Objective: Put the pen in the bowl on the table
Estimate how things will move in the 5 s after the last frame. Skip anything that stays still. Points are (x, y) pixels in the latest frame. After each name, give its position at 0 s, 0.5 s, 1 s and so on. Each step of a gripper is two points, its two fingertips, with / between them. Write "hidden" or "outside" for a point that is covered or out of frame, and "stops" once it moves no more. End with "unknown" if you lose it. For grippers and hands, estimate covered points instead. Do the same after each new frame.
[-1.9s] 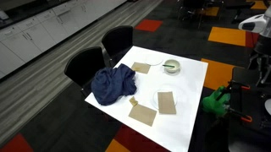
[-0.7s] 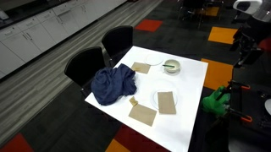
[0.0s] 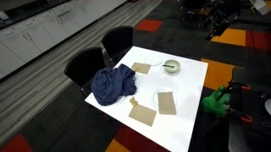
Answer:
gripper: (204, 27)/(207, 39) (188, 32)/(192, 43) (184, 38)/(187, 48) (183, 44)/(187, 52) (182, 50)/(186, 58) (181, 51)/(185, 59) (183, 51)/(187, 59) (177, 56)/(181, 62) (171, 59)/(174, 65) (170, 60)/(173, 65) (171, 62)/(174, 67)

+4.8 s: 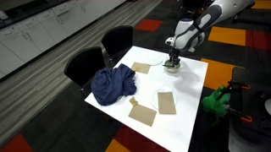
green pen: (169, 66) (169, 66) (169, 66) (168, 64) (168, 62) (168, 60) (169, 68) (170, 76) (170, 79) (169, 82) (169, 82)
gripper: (171, 61)/(173, 66) (171, 65)/(173, 67) (171, 66)/(171, 67) (169, 63)/(169, 64) (170, 58)/(170, 59) (170, 61)/(171, 62) (172, 70)/(172, 71) (173, 77)/(173, 78) (173, 79)/(173, 80) (173, 75)/(172, 82) (170, 71)/(169, 80)

